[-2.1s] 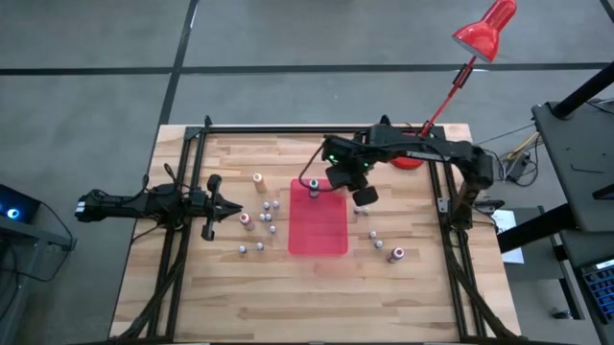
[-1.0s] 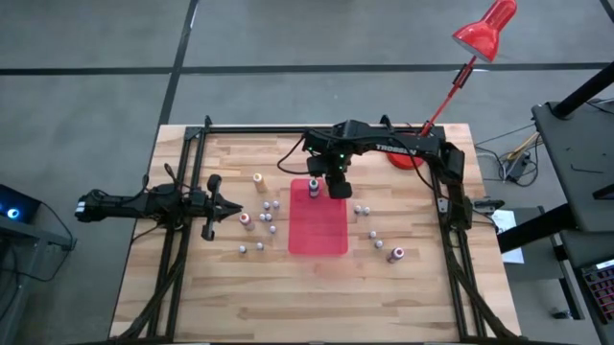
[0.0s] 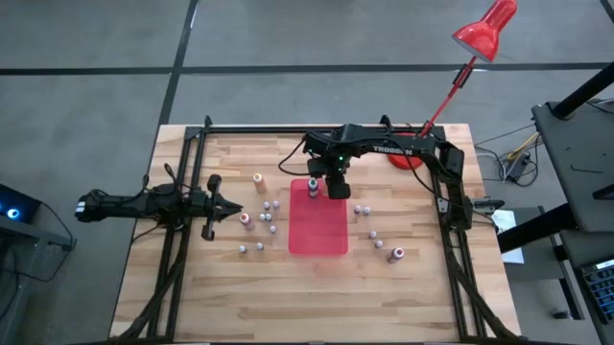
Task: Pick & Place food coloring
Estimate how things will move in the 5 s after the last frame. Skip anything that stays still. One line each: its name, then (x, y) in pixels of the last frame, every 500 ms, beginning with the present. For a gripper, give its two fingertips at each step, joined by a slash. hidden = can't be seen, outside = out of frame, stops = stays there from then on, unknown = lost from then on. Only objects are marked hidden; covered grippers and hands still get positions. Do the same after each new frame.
robot's right gripper: (329, 185)/(328, 179) (328, 186)/(327, 180) (327, 187)/(326, 182) (328, 188)/(326, 180) (332, 188)/(330, 177) (341, 184)/(339, 173) (350, 185)/(349, 183) (359, 199)/(359, 199) (388, 220)/(388, 220) (411, 233)/(411, 233) (415, 249)/(415, 249)

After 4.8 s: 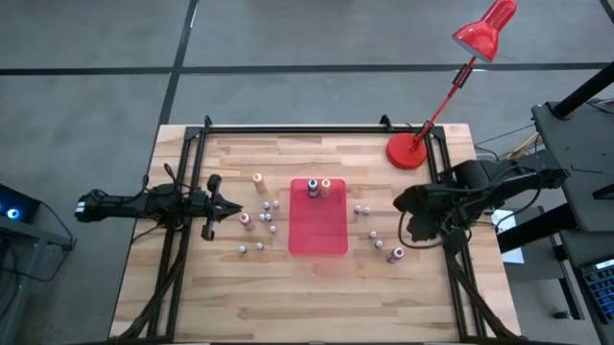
robot's right gripper: (414, 242)/(414, 242) (414, 256)/(414, 256) (419, 258)/(419, 258) (419, 252)/(419, 252) (411, 246)/(411, 246) (405, 249)/(405, 249) (405, 250)/(403, 248) (410, 254)/(398, 244) (408, 257)/(394, 246) stops

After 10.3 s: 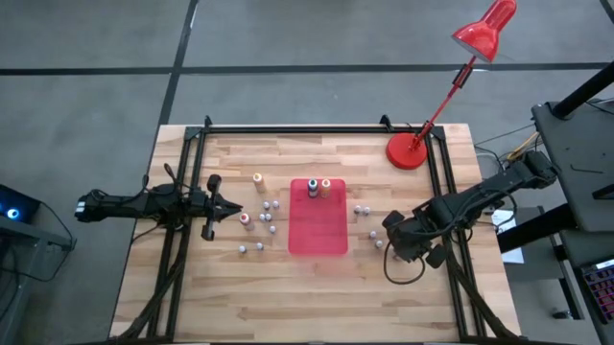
purple food coloring bottle: (399, 254) (398, 252) (386, 249) (371, 244) (362, 231) (354, 216) (346, 201) (339, 193) (338, 189) stops
robot's right gripper: (407, 252)/(402, 247) (406, 252)/(401, 247) (398, 248)/(393, 243) (380, 244)/(375, 239) (359, 231)/(355, 225) (354, 210)/(351, 203) (352, 200)/(350, 194) (343, 190)/(341, 184) (342, 187)/(341, 181) stops

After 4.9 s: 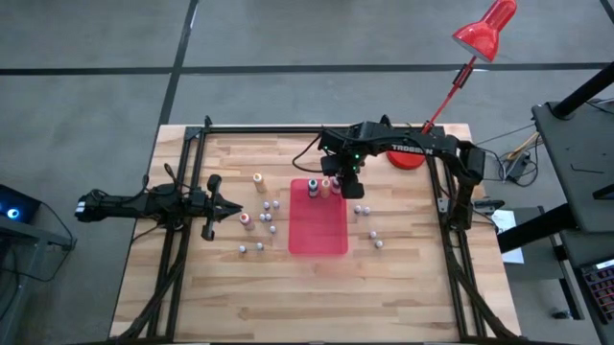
robot's right gripper: (340, 185)/(339, 179) (338, 184)/(337, 178) (340, 187)/(339, 181) (339, 187)/(338, 182) (339, 188)/(338, 182) (340, 190)/(339, 180) (346, 186)/(345, 176) (355, 196)/(353, 186) (366, 210)/(363, 199) (371, 213)/(368, 202) (370, 213)/(368, 203)

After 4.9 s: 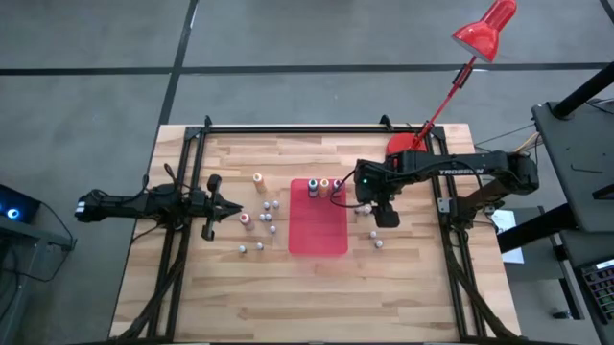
robot's right gripper: (371, 213)/(369, 203) (365, 213)/(363, 203) (358, 210)/(357, 200) (359, 212)/(357, 202) (358, 212)/(357, 202) (357, 214)/(356, 204) (357, 213)/(356, 204) (357, 212)/(356, 205) stops

